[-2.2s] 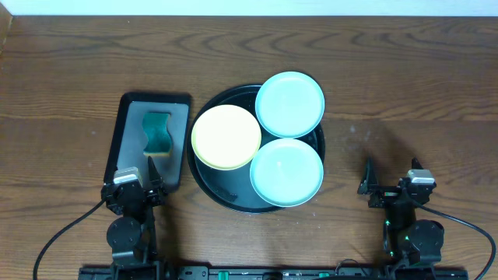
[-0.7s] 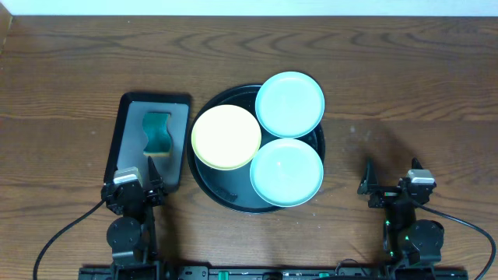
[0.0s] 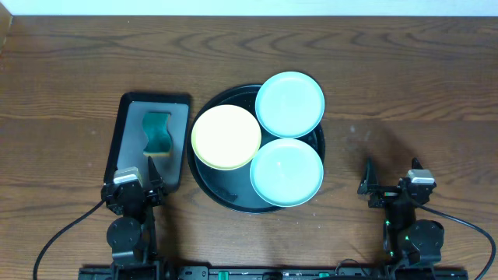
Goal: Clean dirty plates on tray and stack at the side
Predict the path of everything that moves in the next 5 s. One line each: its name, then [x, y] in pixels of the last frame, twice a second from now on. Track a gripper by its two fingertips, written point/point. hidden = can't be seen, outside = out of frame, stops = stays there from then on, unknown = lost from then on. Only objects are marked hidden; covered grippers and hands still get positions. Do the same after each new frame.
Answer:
robot's left gripper: [118, 166]/[149, 158] [118, 165]/[149, 158] [118, 167]/[150, 160] [104, 137]/[139, 129] [119, 110]/[160, 102] [124, 113]/[164, 104] [108, 117]/[148, 104] [106, 118]/[146, 104] [109, 116]/[142, 105] [124, 123]/[151, 117] [148, 134]/[165, 131]
robot's right gripper: [370, 158]/[412, 159] [369, 158]/[412, 159] [369, 152]/[414, 150] [365, 97]/[412, 92] [332, 83]/[366, 85] [273, 100]/[293, 101] [259, 125]/[272, 124] [257, 131]/[264, 131] [260, 134]/[260, 134] stops

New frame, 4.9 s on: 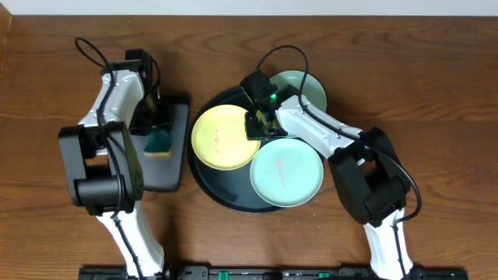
green and yellow sponge: [157, 134] [156, 132] [150, 121] [146, 109] [169, 115] [209, 128] [222, 132] [216, 142] [212, 136] [224, 142] [208, 123]
robot's left gripper: [147, 134]/[166, 130] [155, 134]/[156, 133] [143, 112]/[145, 112] [135, 103]/[137, 103] [168, 111]/[170, 111] [210, 129]/[212, 129] [228, 131]/[230, 131] [210, 139]/[212, 139] [206, 128]/[208, 128] [222, 147]/[224, 147] [202, 133]/[204, 133]

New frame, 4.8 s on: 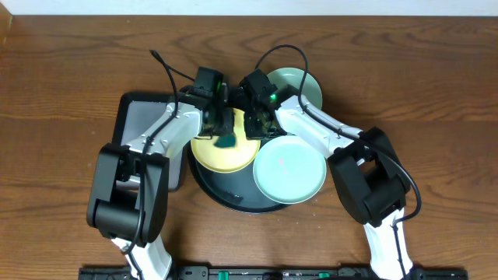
green and yellow sponge: [226, 131] [181, 110] [132, 111] [132, 112] [132, 112] [133, 113] [136, 114] stops
yellow plate: [226, 139] [225, 139] [230, 122] [236, 105] [243, 89] [236, 106] [291, 89] [379, 84] [371, 109] [365, 128] [365, 128]
robot's left gripper: [221, 126]/[223, 126] [177, 109]/[180, 108] [125, 107]/[127, 106] [122, 108]/[124, 107] [123, 108]/[125, 107] [125, 110]/[127, 109] [131, 110]/[133, 109] stops
robot's right gripper: [259, 133]/[259, 133] [259, 133]/[259, 133] [262, 107]/[262, 107] [255, 89]/[255, 89] [261, 78]/[261, 78] [253, 103]/[253, 103] [324, 67]/[324, 67] [425, 93]/[425, 93] [407, 127]/[407, 127] [387, 131]/[398, 135] [321, 146]/[333, 145]

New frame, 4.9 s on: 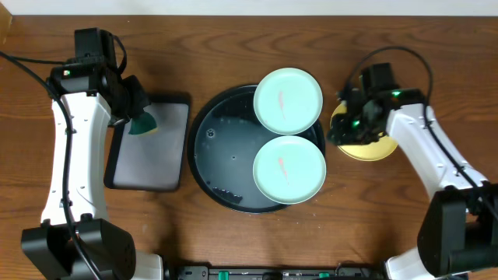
green and yellow sponge: [139, 114] [139, 114] [139, 114] [139, 114] [161, 115] [187, 126] [206, 135] [225, 142] [226, 152] [217, 158] [217, 145]
mint green plate: [289, 170] [288, 171] [268, 165] [235, 157] [233, 159] [232, 158] [231, 157] stops
robot's left gripper: [133, 110]/[135, 109] [133, 110]/[135, 109] [133, 110]/[135, 108] [133, 110]/[135, 109] [155, 112]/[157, 111] [179, 115]/[181, 114] [213, 141]/[215, 141] [228, 150]/[230, 149] [215, 132]/[217, 132] [224, 160]/[226, 160] [222, 135]/[224, 135]
robot's right gripper: [327, 139]/[340, 139] [318, 163]/[327, 162] [308, 162]/[308, 162] [265, 150]/[265, 150] [263, 146]/[267, 145] [265, 148]/[265, 148] stops

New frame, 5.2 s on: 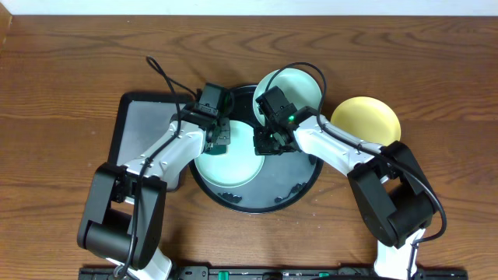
green and yellow sponge: [217, 139] [226, 139] [202, 132] [153, 123] [146, 125] stops
mint green plate: [230, 154] [230, 154] [230, 153] [237, 149] [245, 131] [240, 103] [242, 109] [270, 102] [382, 93] [389, 117] [364, 127]
mint green plate: [287, 102] [282, 98] [279, 96] [279, 96] [279, 96] [279, 96] [279, 96] hidden [279, 96] stops
robot's left gripper: [210, 132]/[212, 132] [228, 154]/[230, 154] [205, 113]/[207, 113] [141, 122]/[143, 121] stops
robot's right gripper: [263, 147]/[263, 147] [263, 146]/[263, 146] [263, 146]/[263, 146] [267, 134]/[267, 134] [266, 113]/[266, 113] [265, 93]/[265, 93] [268, 98]/[268, 98] [291, 94]/[291, 94] [445, 93]/[445, 93] [430, 131]/[430, 131] [394, 132]/[402, 136]

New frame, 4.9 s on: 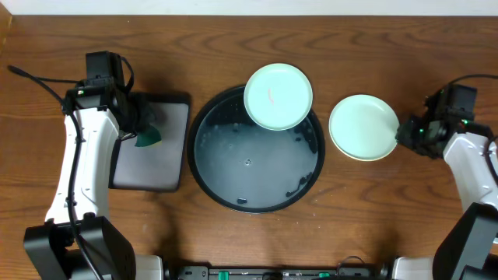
green and yellow sponge: [145, 126] [145, 126] [145, 126] [145, 126] [145, 126] [145, 126] [160, 123] [188, 123] [216, 123] [233, 135] [242, 131]
mint green plate: [279, 96] [279, 96] [277, 97] [275, 101] [274, 110] [272, 119] [267, 129] [263, 131] [250, 138] stops
robot's left gripper: [139, 123]/[141, 122] [139, 123]/[141, 122] [139, 123]/[141, 122] [139, 123]/[141, 122] [139, 123]/[141, 122] [139, 123]/[141, 122] [155, 119]/[157, 118] [182, 118]/[184, 117] [213, 118]/[215, 118] [229, 132]/[231, 132] [258, 128]/[260, 128]
robot's right gripper: [400, 134]/[408, 138] [356, 90]/[373, 93] [302, 89]/[319, 89] [304, 91]/[304, 91] [303, 99]/[303, 99] [305, 110]/[305, 110] [300, 122]/[300, 122] [296, 127]/[296, 127] [282, 138]/[282, 138] stops

